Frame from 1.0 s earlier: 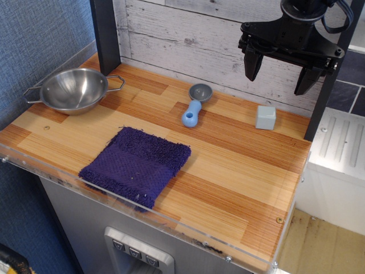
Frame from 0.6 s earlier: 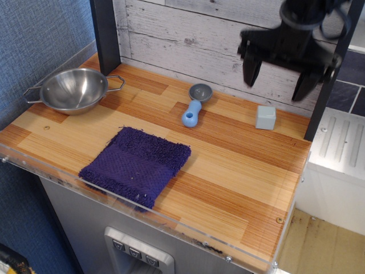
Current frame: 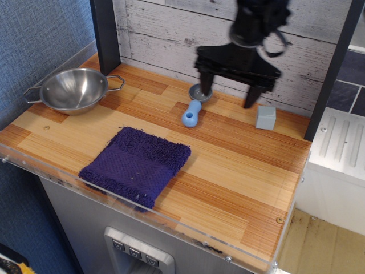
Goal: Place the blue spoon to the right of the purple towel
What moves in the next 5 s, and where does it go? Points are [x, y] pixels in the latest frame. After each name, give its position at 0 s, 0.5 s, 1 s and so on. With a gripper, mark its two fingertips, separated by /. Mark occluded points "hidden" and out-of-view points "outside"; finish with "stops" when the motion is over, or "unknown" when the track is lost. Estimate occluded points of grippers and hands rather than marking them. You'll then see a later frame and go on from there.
blue-handled spoon with gray scoop: [197, 105] [197, 105] [197, 105] [196, 105] [195, 105] [200, 101] [216, 127] [232, 153] [244, 174] [249, 177] [250, 178]
black robot gripper: [205, 95]/[246, 108] [188, 104]/[226, 114] [179, 110]/[213, 119] [176, 118]/[202, 124] [179, 118]/[198, 123] [184, 116]/[205, 120] [198, 143]/[220, 149] [212, 171]/[236, 178] [222, 192]/[248, 200] [226, 198]/[254, 207] [221, 196]/[265, 214]

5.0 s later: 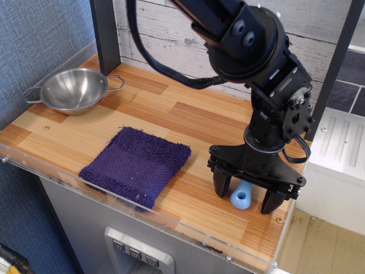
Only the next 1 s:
black robot gripper: [221, 196]/[265, 214] [225, 173]/[274, 188] [222, 146]/[274, 161]

